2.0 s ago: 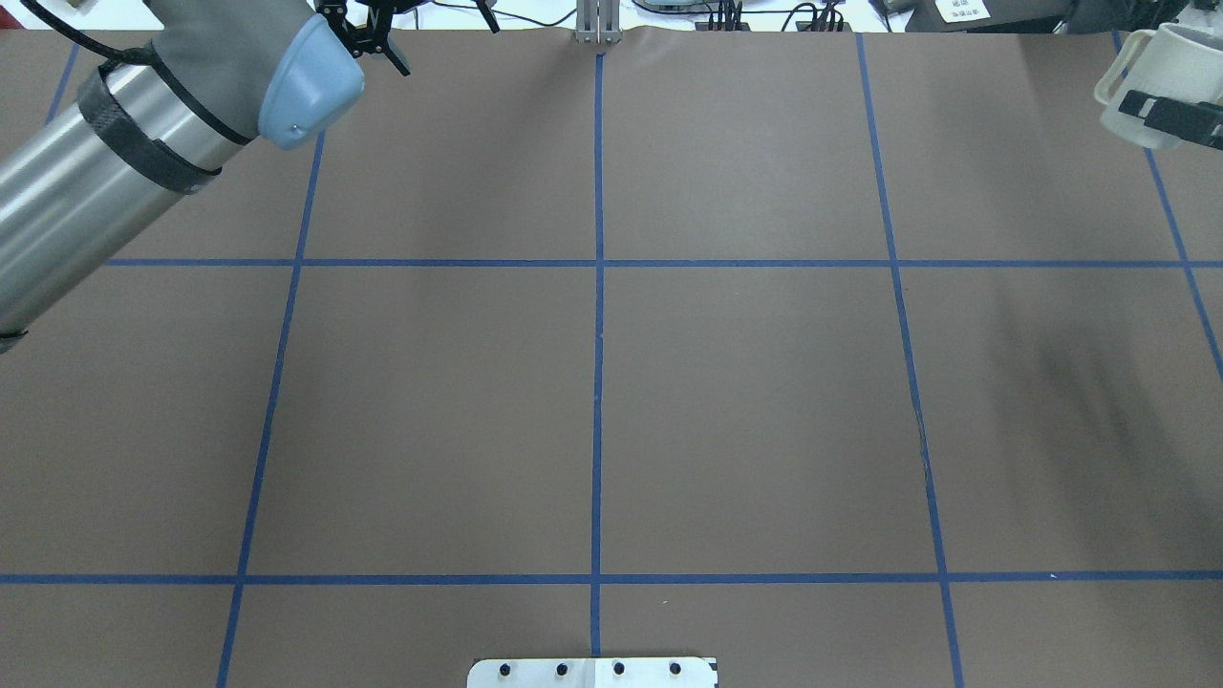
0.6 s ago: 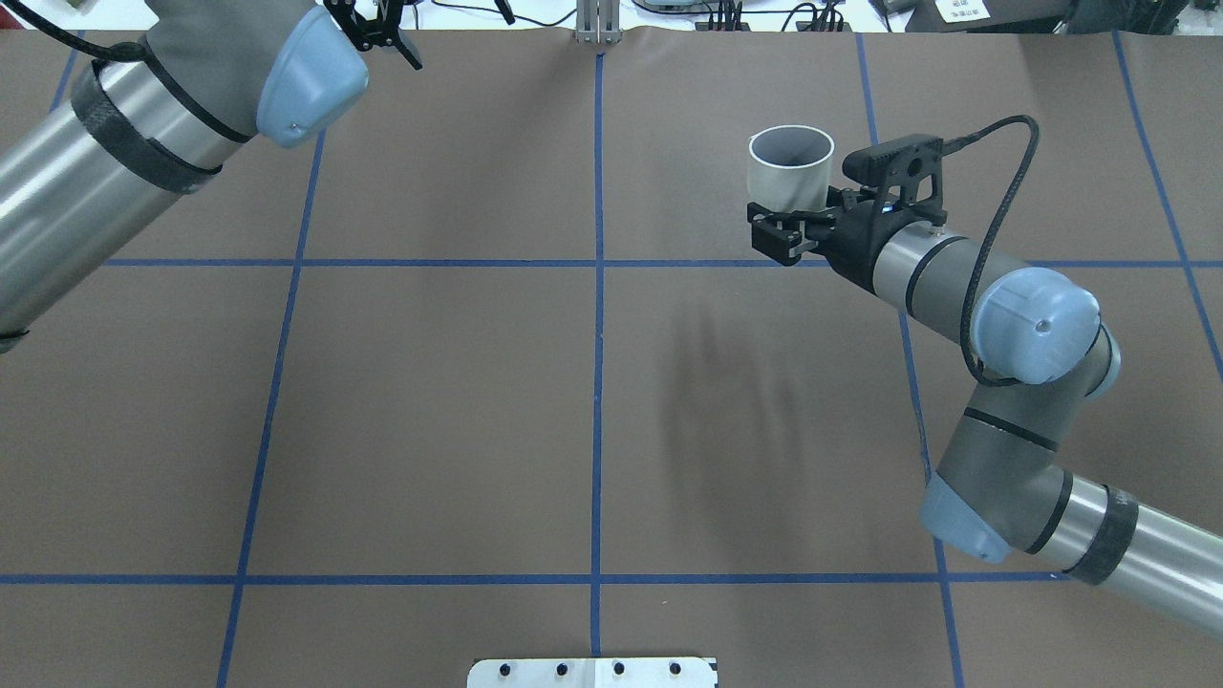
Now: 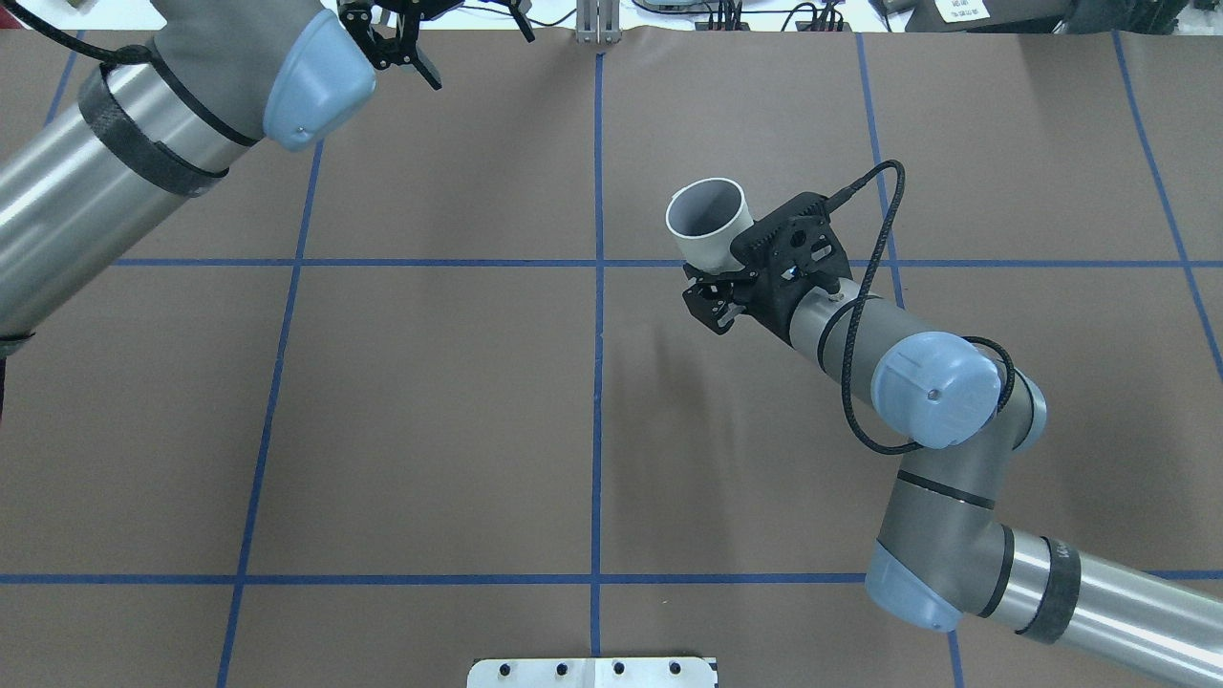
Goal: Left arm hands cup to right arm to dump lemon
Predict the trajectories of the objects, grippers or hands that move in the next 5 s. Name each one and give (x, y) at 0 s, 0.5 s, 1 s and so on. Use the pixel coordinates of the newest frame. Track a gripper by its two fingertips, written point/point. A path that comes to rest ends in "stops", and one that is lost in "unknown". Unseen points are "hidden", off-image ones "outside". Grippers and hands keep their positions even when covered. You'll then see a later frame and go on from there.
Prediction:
white mug: (713, 227) (676, 242) (661, 237) (658, 237) (649, 235) stops
robot's left gripper: (441, 81)/(527, 39) (474, 137)/(559, 99) (507, 185)/(592, 152) (533, 213)/(616, 184) (554, 232)/(624, 209) (579, 245)/(621, 233) (587, 248)/(625, 236) (592, 244)/(625, 234) (596, 242)/(620, 235) stops
robot's right gripper: (689, 267)/(747, 229) (654, 283)/(711, 240) (639, 281)/(699, 237) (636, 281)/(696, 237) (626, 278)/(687, 233) stops

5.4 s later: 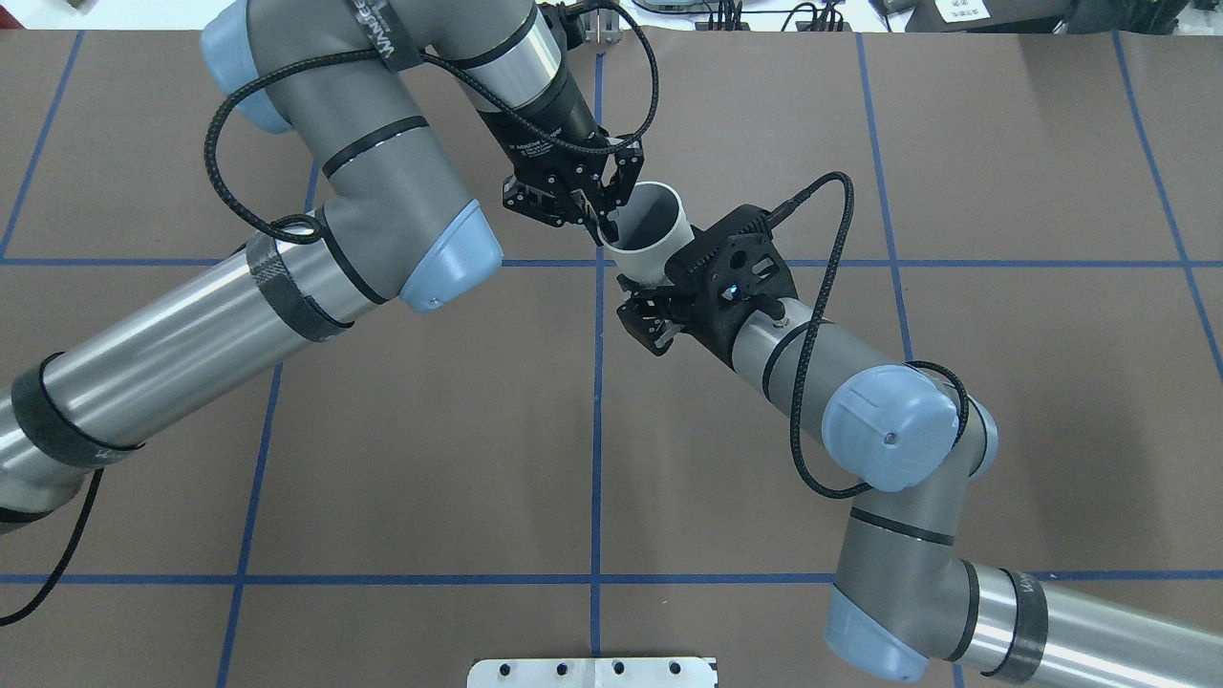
white mug: (648, 233) (645, 224) (642, 215) (639, 206) (613, 158) (552, 100) (427, 53) (265, 62) (157, 164) (49, 267) (68, 298)
robot's left gripper: (603, 240)/(613, 237) (606, 239)/(610, 238) (603, 233)/(607, 232) (591, 209)/(594, 208) (572, 175)/(576, 173) (514, 93)/(517, 91) (385, 45)/(388, 44) (202, 44)/(206, 43) (66, 132)/(69, 132) outside (7, 296)/(11, 296)
robot's right gripper: (624, 278)/(685, 234) (622, 282)/(690, 236) (623, 282)/(691, 236) (625, 282)/(693, 237) (626, 283)/(694, 237) (677, 233)/(745, 190) (810, 167)/(877, 127) (951, 152)/(1017, 118) (1060, 163)/(1123, 138) (1160, 184)/outside (1188, 194)/outside

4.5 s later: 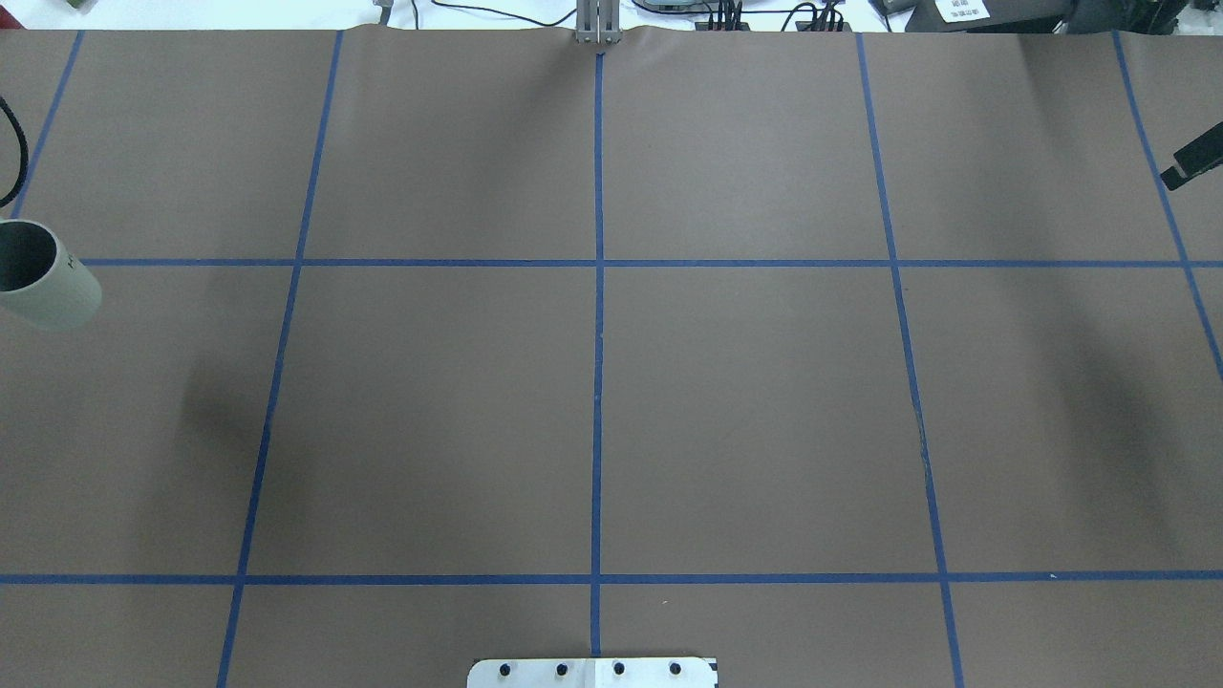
white mug: (42, 273) (70, 300) (91, 323) (95, 335) (99, 346) stops
robot's left gripper: outside (9, 298)/(13, 298) (35, 318)/(39, 318) (36, 332)/(39, 332) (21, 334)/(56, 332) outside/(68, 313) outside outside outside outside outside
robot's right gripper: (1164, 185)/outside (1188, 195)/outside (1190, 194)/outside (1191, 192)/outside (1193, 189)/outside (1202, 185)/outside outside outside outside outside outside

